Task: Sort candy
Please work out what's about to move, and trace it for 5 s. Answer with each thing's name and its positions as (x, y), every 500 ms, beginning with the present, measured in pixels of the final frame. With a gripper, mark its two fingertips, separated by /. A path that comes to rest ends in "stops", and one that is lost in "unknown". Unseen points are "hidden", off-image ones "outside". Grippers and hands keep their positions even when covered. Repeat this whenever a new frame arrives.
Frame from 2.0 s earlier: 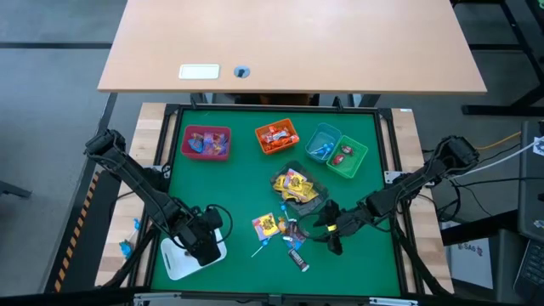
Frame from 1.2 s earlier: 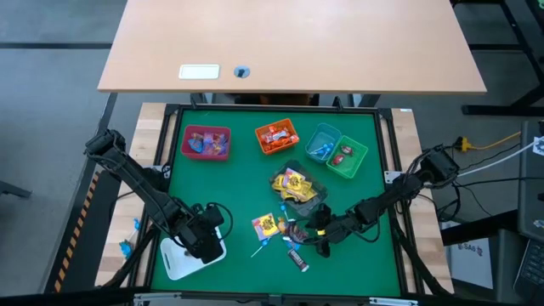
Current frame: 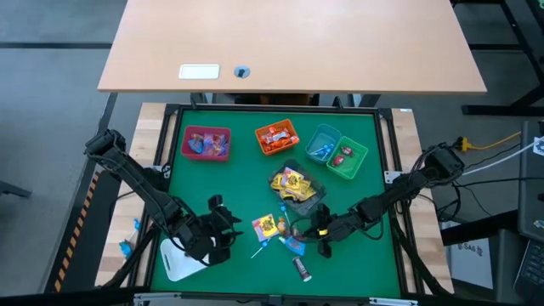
blue and pink candy packet: (295, 243) (286, 224) (278, 200) (273, 185) (271, 183) (269, 181) (250, 164) (223, 147) hidden hidden hidden
robot's left gripper: (242, 223)/(243, 233) (254, 213)/(256, 223) (261, 200)/(265, 207) (265, 182)/(270, 187) (268, 176)/(273, 181) (271, 179)/(271, 179) (258, 164)/(258, 164) (205, 148)/(205, 148) (199, 134)/(199, 134) (199, 133)/(202, 136) (202, 131)/(207, 137)
robot's right gripper: (303, 235)/(303, 235) (295, 216)/(295, 216) (286, 191)/(286, 191) (284, 180)/(284, 180) (281, 178)/(281, 178) (280, 179)/(280, 179) (279, 192)/(279, 183) (286, 218)/(283, 209) (288, 219)/(286, 211) (290, 223)/(288, 214) (295, 238)/(290, 230)

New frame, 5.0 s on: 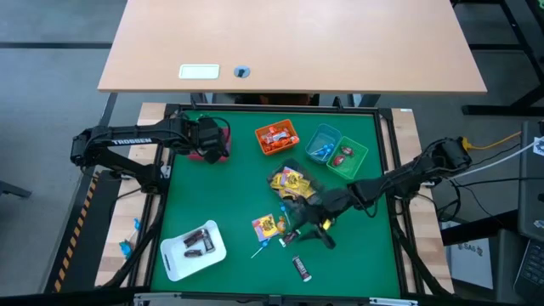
robot's left gripper: (202, 131)/(207, 136) (204, 131)/(209, 136) (204, 131)/(209, 136) (208, 139)/(213, 144) (211, 142)/(216, 148) (214, 145)/(219, 151) stops
robot's right gripper: (295, 240)/(291, 232) (303, 243)/(299, 234) (300, 245)/(294, 229) (298, 242)/(293, 227) (295, 241)/(290, 226) (296, 245)/(290, 230) (299, 244)/(293, 229) (298, 243)/(292, 229) (300, 246)/(294, 235) (302, 250)/(297, 240) (299, 244)/(294, 234)

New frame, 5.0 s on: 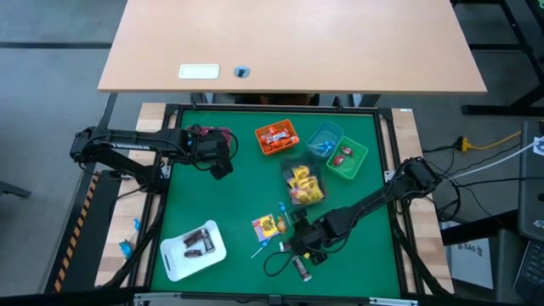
brown chocolate bar: (290, 246) (290, 246) (286, 249) (286, 249) (288, 248) (265, 228) (240, 227) (221, 236) (214, 242) (211, 244) (208, 249)
robot's left gripper: (218, 146)/(222, 152) (218, 146)/(222, 152) (218, 146)/(222, 152) (220, 149)/(224, 155) (226, 155)/(229, 162) (226, 180)/(228, 187) (226, 178)/(229, 185) (227, 171)/(230, 178) stops
robot's right gripper: (299, 244)/(294, 234) (298, 249)/(294, 239) (297, 251)/(293, 241) (297, 251)/(294, 244) (296, 246)/(296, 246) (282, 225)/(282, 224) (247, 226)/(247, 226) (227, 236)/(227, 236) (220, 241)/(220, 241) (216, 243)/(215, 241) (220, 243)/(218, 234)

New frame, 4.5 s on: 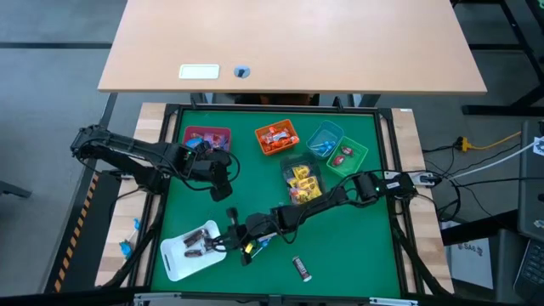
brown chocolate bar: (211, 244) (208, 249) (204, 255) stops
robot's left gripper: (227, 167)/(230, 174) (227, 167)/(230, 174) (234, 177)/(236, 184) (250, 218)/(251, 228) (259, 241)/(260, 252) (260, 244)/(260, 254) (260, 244)/(261, 254) (260, 244)/(260, 248) (260, 245)/(260, 246) (269, 246)/(269, 246) (299, 206)/(299, 206)
robot's right gripper: (216, 243)/(215, 241) (220, 243)/(218, 234) (256, 223)/(253, 214) (310, 196)/(307, 186) (327, 189)/(326, 180) (337, 189)/(337, 180) stops

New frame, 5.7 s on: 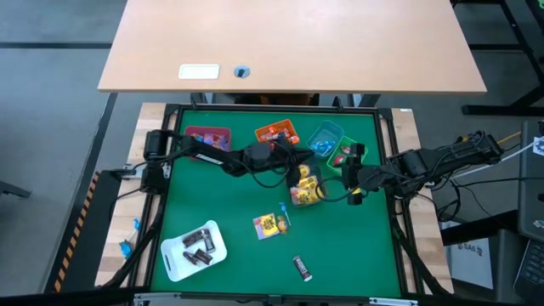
blue lollipop: (315, 150) (324, 134) (325, 137) (326, 139) stops
robot's left gripper: (313, 153)/(313, 153) (323, 137)/(323, 137) (327, 140)/(327, 140) (325, 137)/(326, 139) (327, 138)/(330, 143) (318, 152)/(318, 158) (299, 195)/(298, 202) (279, 225)/(276, 232) (272, 222)/(270, 229) stops
robot's right gripper: (332, 177)/(333, 169) (333, 166)/(334, 158) (333, 166)/(334, 158) (333, 166)/(334, 158) (333, 167)/(334, 158) (332, 174)/(333, 165) (332, 188)/(332, 180) (327, 206)/(326, 198) stops

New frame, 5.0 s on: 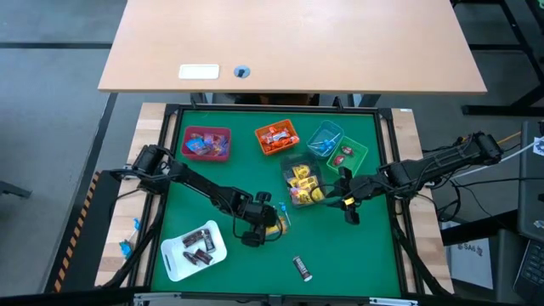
yellow and pink candy packet: (269, 226) (277, 224) (292, 207) (304, 180) (307, 174) stops
robot's left gripper: (269, 225)/(268, 227) (274, 226)/(274, 226) (295, 208)/(295, 208) (306, 181)/(306, 181) (307, 170)/(308, 176) (309, 177)/(309, 186) (307, 201)/(307, 212) (297, 217)/(293, 228) (288, 224)/(282, 233) stops

